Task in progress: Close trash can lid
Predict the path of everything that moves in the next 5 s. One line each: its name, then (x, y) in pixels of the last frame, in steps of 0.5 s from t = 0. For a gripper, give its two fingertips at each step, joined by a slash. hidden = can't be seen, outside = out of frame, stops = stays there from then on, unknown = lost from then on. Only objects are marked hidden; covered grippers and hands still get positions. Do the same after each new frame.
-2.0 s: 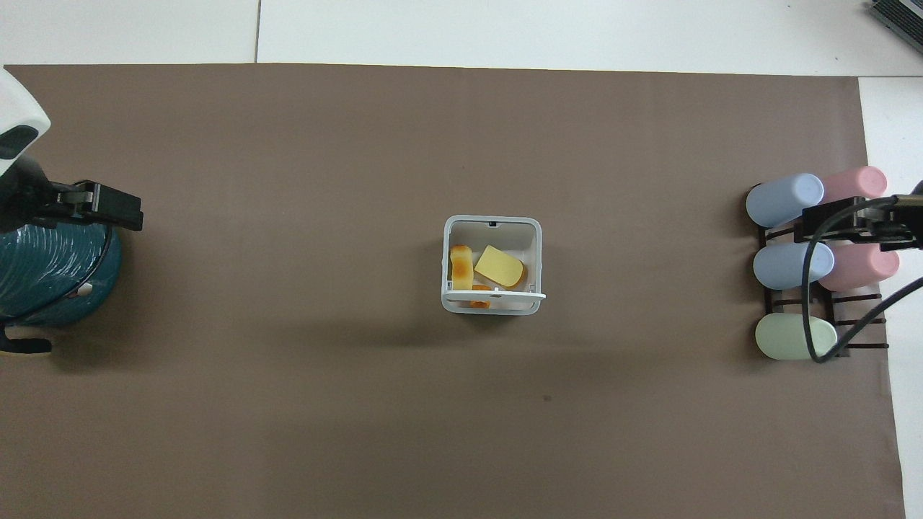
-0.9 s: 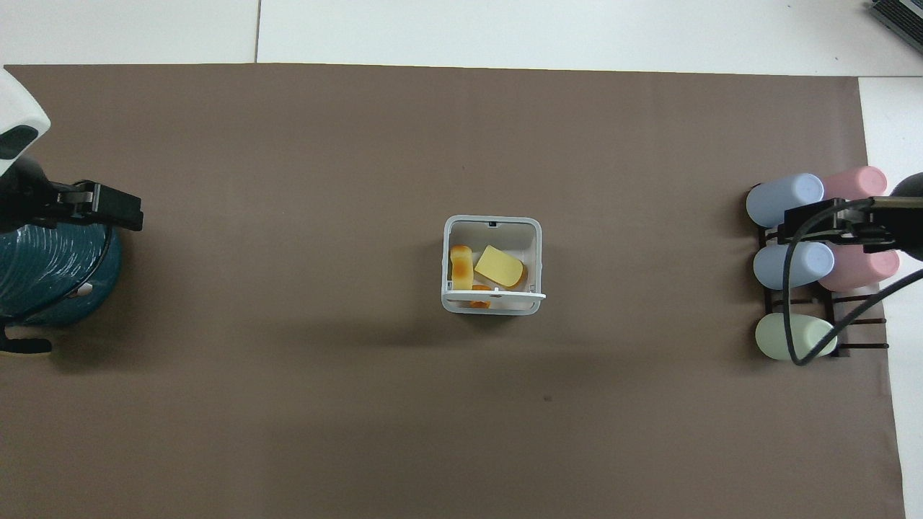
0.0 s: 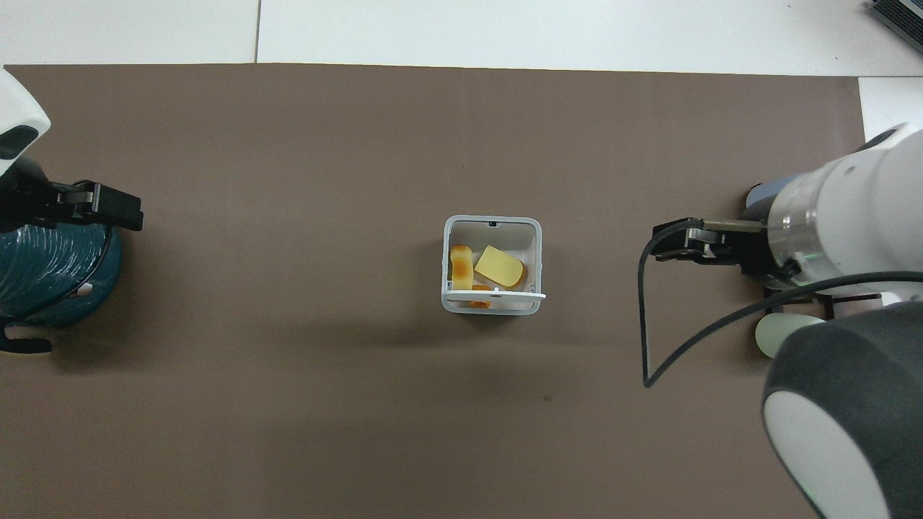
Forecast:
white trash can lid: (493, 298) (493, 298) (493, 298) (493, 298) (493, 298) (493, 283) (492, 270) stops
right gripper: (656, 244)/(656, 251) (555, 269)/(555, 276) (525, 298)/(525, 305) (471, 325)/(471, 332) (464, 302)/(464, 310) (476, 271)/(476, 278) (477, 252)/(477, 259) (487, 235)/(487, 242) stops

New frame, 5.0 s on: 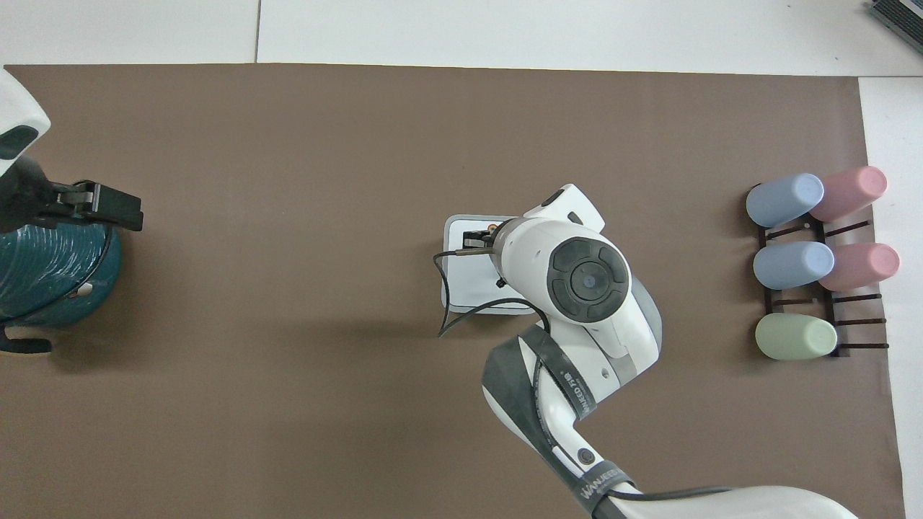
right gripper: (483, 235)/(483, 242) (482, 236)/(482, 244) (485, 237)/(485, 245) (567, 218)/(567, 225) (655, 228)/(655, 235) (747, 229)/(747, 236) (799, 228)/(799, 235) (830, 233)/(830, 240) (834, 234)/(834, 241) (826, 237)/(826, 244) (825, 238)/(825, 245)

